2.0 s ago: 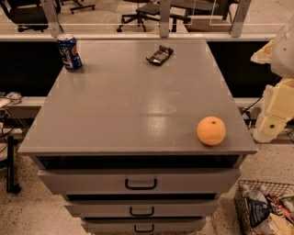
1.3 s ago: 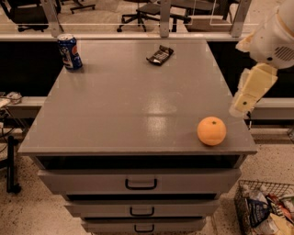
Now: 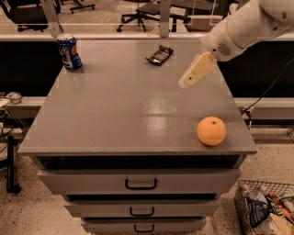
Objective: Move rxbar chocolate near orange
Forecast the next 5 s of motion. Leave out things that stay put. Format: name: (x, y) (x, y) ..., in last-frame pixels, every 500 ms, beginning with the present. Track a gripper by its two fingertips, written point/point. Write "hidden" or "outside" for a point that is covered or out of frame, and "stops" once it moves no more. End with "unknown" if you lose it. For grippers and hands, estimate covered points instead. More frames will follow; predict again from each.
black rxbar chocolate bar: (160, 56) (160, 56) (160, 56) (160, 56) (160, 56) (160, 56) (160, 56) (160, 55) (158, 55) (166, 50) (170, 46)
robot gripper with cream fingers: (182, 85)/(202, 41) (169, 75)/(193, 40) (156, 66)/(184, 40) (147, 62)/(175, 39) (140, 60)/(166, 40) (142, 63)/(166, 43) (144, 64)/(165, 46) (146, 64)/(162, 49) (148, 62)/(155, 55) (156, 57)/(163, 49) (160, 53)/(167, 46)

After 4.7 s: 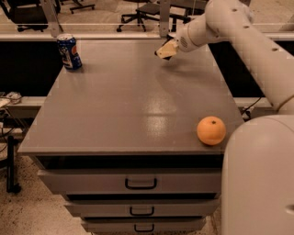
black rxbar chocolate bar: (168, 48) (170, 45) (175, 46) (183, 57) (184, 75) (180, 85) (181, 93) (186, 98) (189, 100) (191, 101) (191, 106)
robot gripper with cream fingers: (159, 56)/(165, 48) (161, 52)/(167, 45) (165, 55)/(172, 46) (173, 66)/(180, 57) (174, 83)/(181, 74) (169, 91)/(177, 84) (170, 99)/(178, 92) (174, 104)/(183, 96) (177, 106)/(186, 99) (179, 108)/(187, 100) (176, 108)/(194, 95)

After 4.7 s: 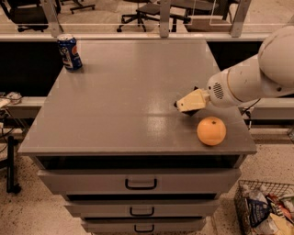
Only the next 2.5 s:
black rxbar chocolate bar: (192, 102) (191, 109) (191, 115) stops
robot gripper with cream fingers: (179, 108)/(188, 100) (174, 109)/(197, 92) (170, 109)/(206, 84) (174, 92)/(211, 67) (178, 77)/(209, 52) (179, 70)/(207, 45)

